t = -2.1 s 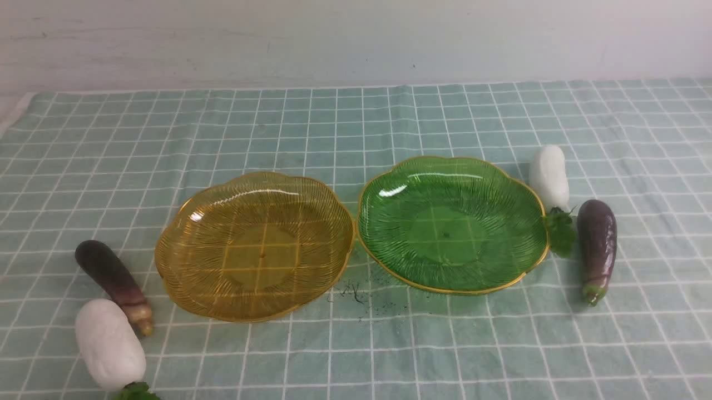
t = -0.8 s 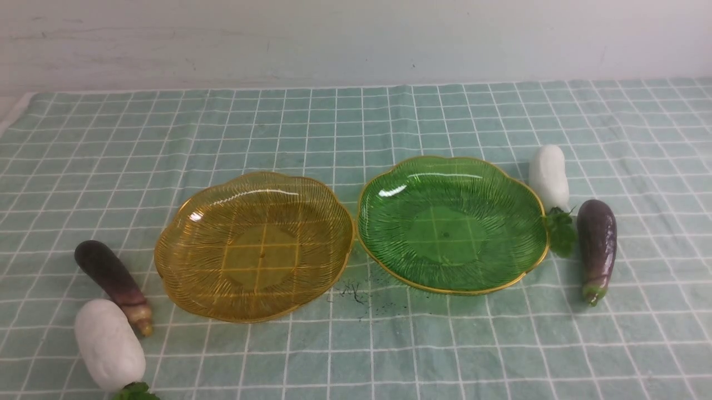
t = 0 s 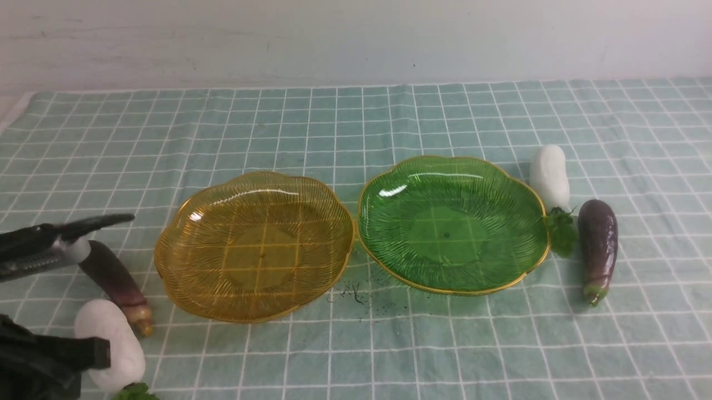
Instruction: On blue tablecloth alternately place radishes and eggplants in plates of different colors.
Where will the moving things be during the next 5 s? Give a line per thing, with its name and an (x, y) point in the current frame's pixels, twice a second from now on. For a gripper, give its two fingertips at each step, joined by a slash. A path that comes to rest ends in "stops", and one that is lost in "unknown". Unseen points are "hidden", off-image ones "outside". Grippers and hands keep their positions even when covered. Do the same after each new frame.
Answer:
white radish with green leaves: (113, 350) (113, 350) (134, 319) (169, 267) (204, 216) (218, 231) (233, 247) (240, 254) (239, 254) (234, 254) (226, 254)
white radish with green leaves: (553, 191) (553, 191) (553, 191) (553, 191) (553, 191) (557, 189) (562, 187) (550, 136) (403, 198) (281, 251) (273, 257)
robot's left gripper: (70, 387)/(72, 387) (96, 353)/(110, 349) (92, 372)/(152, 351) (65, 384)/(118, 370) (182, 229)/(225, 233) (217, 253)/(256, 258) (191, 245)/(229, 248) (24, 188)/(24, 188) (29, 261)/(32, 259) (59, 295)/(106, 268) (80, 297)/(123, 267)
robot's right gripper: outside outside (698, 243)/(698, 243) (703, 211)/(703, 211) (630, 147)/(633, 147) (529, 144)/(565, 150) (527, 166)/(562, 174) (549, 45)/(585, 53) (304, 166)/(339, 168) (260, 186)/(304, 197) (395, 3)/(409, 10)

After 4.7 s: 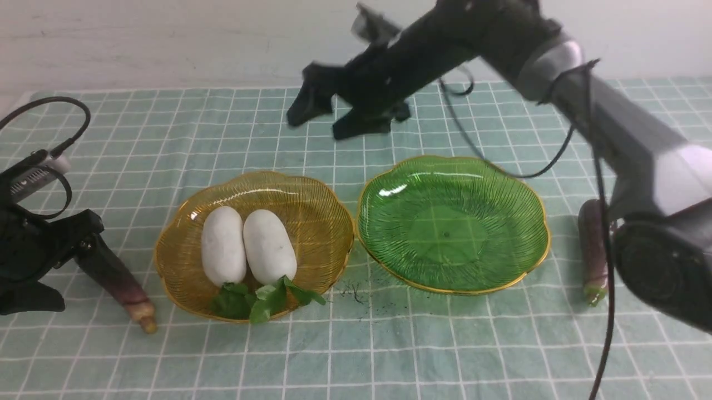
purple eggplant with tan stem: (113, 282) (108, 288) (269, 209) (392, 184) (461, 222) (505, 230) (502, 230) (491, 230) (475, 229) (481, 230) (488, 231)
purple eggplant with green stem: (597, 249) (597, 249) (597, 249) (597, 250) (578, 209) (526, 161) (467, 196) (427, 212) (421, 207) stops
robot's left gripper: (63, 299)/(114, 269) (99, 292)/(121, 276) (198, 160)/(221, 151) (396, 190)/(420, 187) (388, 208)/(432, 199) (320, 102)/(320, 102) (240, 46)/(240, 46) (102, 146)/(102, 146) (99, 201)/(99, 201) (46, 262)/(46, 262) (31, 311)/(31, 311)
robot's right gripper: (290, 123)/(329, 136) (504, 26)/(505, 26) (685, 182)/(690, 183) (589, 225)/(630, 235) (590, 241)/(616, 247) (459, 160)/(481, 166) (423, 175)/(460, 182) outside outside outside outside

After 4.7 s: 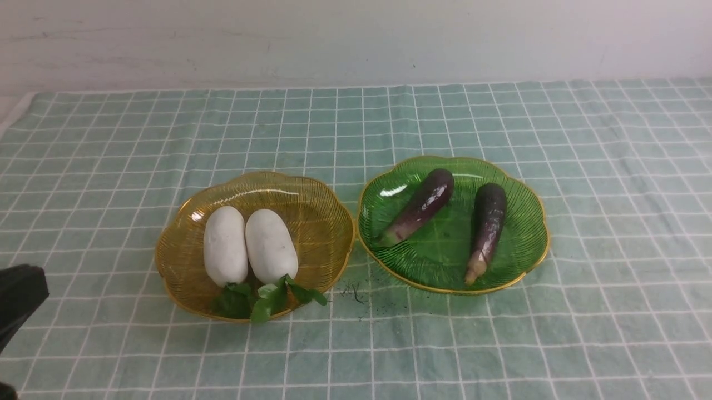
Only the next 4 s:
robot's left gripper: (34, 295)/(34, 295) (31, 315)/(31, 315) (7, 349)/(7, 349) outside stops

